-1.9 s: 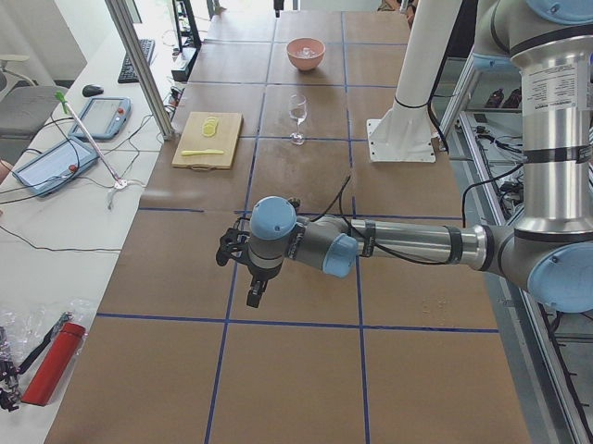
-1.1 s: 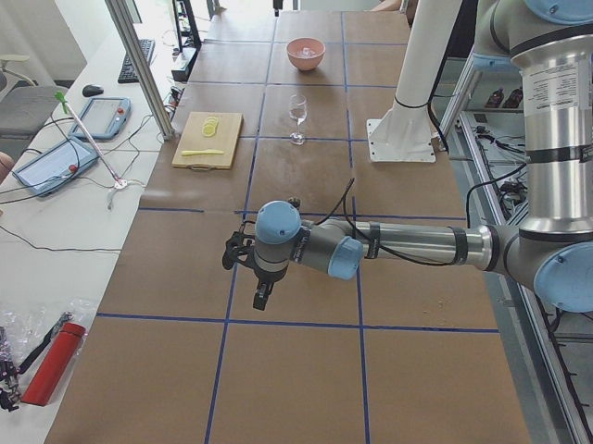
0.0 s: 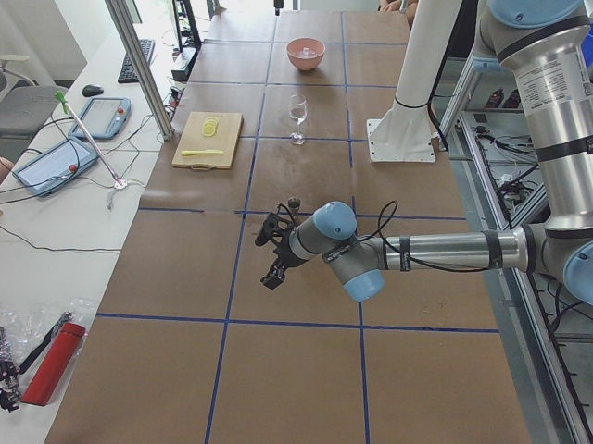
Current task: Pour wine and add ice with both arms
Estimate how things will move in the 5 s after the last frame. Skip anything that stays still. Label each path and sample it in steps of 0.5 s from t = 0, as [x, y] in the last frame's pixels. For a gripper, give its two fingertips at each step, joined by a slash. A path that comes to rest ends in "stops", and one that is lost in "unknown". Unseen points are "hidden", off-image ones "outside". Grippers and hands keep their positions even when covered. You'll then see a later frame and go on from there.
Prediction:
robot's left gripper: [263, 281]/[275, 255] [273, 278]/[281, 252] [294, 277]/[296, 251] [307, 272]/[308, 246] [312, 251]/[317, 228] [314, 232]/[319, 212] [314, 223]/[319, 204] [312, 225]/[316, 205] [301, 229]/[305, 209] [298, 223]/[301, 204] [294, 226]/[297, 208]

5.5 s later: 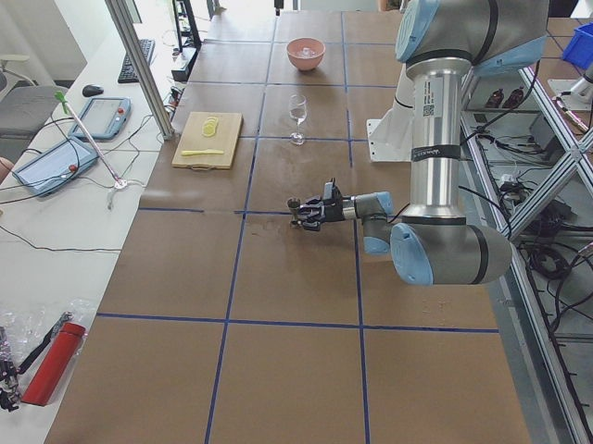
steel jigger: [294, 213] [294, 213] [294, 213] [294, 213] [291, 198] [289, 182] [290, 164] [295, 143] [300, 122] [301, 112] [300, 105]
robot's left gripper: [292, 223]/[294, 211] [292, 220]/[293, 213] [291, 220]/[293, 211] [289, 218]/[291, 212] [289, 217]/[290, 213] [284, 193]/[285, 189] [283, 156]/[284, 152] [285, 130]/[287, 128] [293, 120]/[296, 118] [298, 113]/[302, 113] [295, 109]/[299, 109]

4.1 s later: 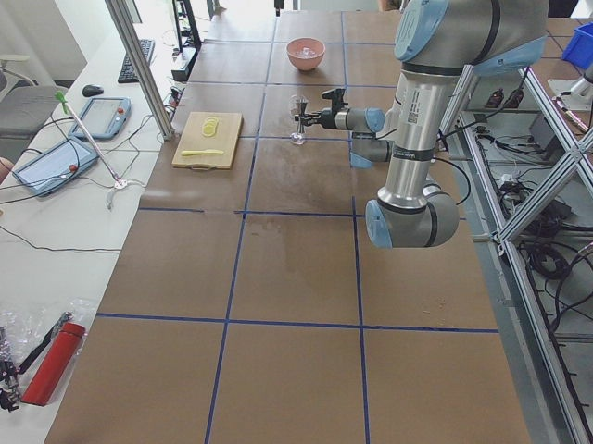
steel jigger: [301, 117] [301, 110] [299, 105] [296, 105] [293, 105] [291, 105] [291, 103] [291, 101] [291, 100] [290, 102] [289, 108]
robot's left gripper: [296, 119]/[299, 118] [298, 111]/[302, 111] [293, 108]/[297, 108] [288, 106]/[292, 108] [286, 109]/[290, 111] [286, 108]/[290, 111] [286, 106]/[290, 109] stops

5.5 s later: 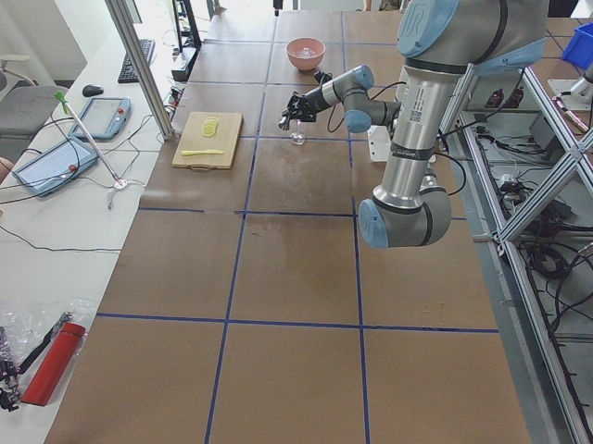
steel jigger: [288, 114] [291, 149] [291, 173] [292, 196] [292, 216] stops
robot's left gripper: [283, 115]/[287, 119] [285, 153]/[289, 155] [285, 193]/[288, 194] [284, 213]/[288, 213] [288, 221]/[290, 217] [285, 224]/[287, 220] [281, 226]/[283, 221] [282, 225]/[283, 220] [283, 221]/[284, 217] stops

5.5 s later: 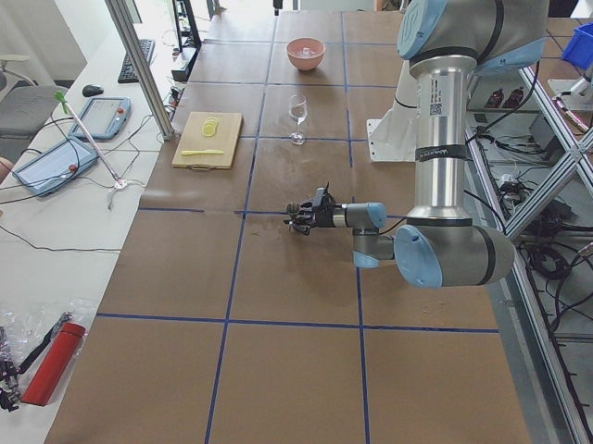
clear ice cube: [306, 52] [306, 52] [306, 52] [306, 52] [306, 52] [306, 52] [306, 52] [306, 52] [305, 56] [303, 64] [301, 72]
robot's left gripper: [285, 222]/[288, 212] [289, 224]/[297, 210] [303, 241]/[314, 227] [316, 252]/[329, 239] [302, 275]/[316, 259] [290, 280]/[307, 261] stops
robot's right gripper: [280, 19]/[284, 13] [279, 18]/[283, 13] [281, 23]/[283, 18] [290, 34]/[291, 28] [300, 47]/[302, 40] [305, 53]/[310, 45] [306, 56]/[312, 48] [307, 57]/[310, 52] [308, 54]/[309, 52] [301, 51]/[302, 49] [300, 72]/[302, 71]

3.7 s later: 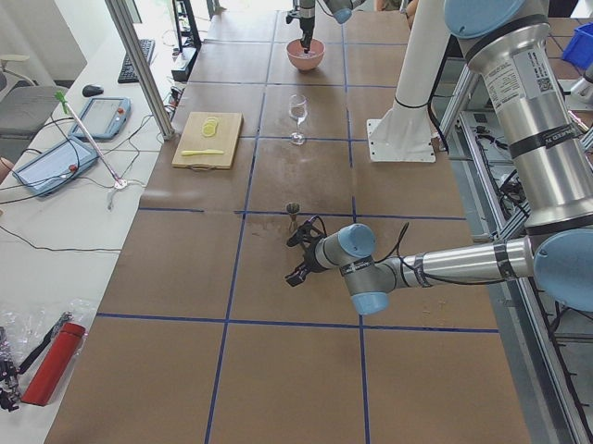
clear ice cube: [306, 52] [304, 60] [302, 68] [302, 78] [307, 93] [301, 96] [299, 105] [298, 113] stops
robot's left gripper: [288, 278]/[305, 259] [288, 278]/[305, 258] [289, 281]/[305, 261] [282, 284]/[298, 262] [279, 285]/[293, 261] [279, 285]/[293, 261] [280, 286]/[294, 262] [278, 291]/[292, 267] [274, 308]/[288, 283] [263, 307]/[276, 280] [253, 290]/[265, 261]
robot's right gripper: [308, 56]/[310, 54] [306, 50]/[307, 48] [298, 58]/[300, 57] [304, 82]/[306, 81] [307, 94]/[310, 93] [301, 97]/[303, 96] [297, 99]/[302, 96] [292, 81]/[302, 76] [287, 56]/[294, 49] [282, 27]/[284, 19] [287, 16]/[287, 7]

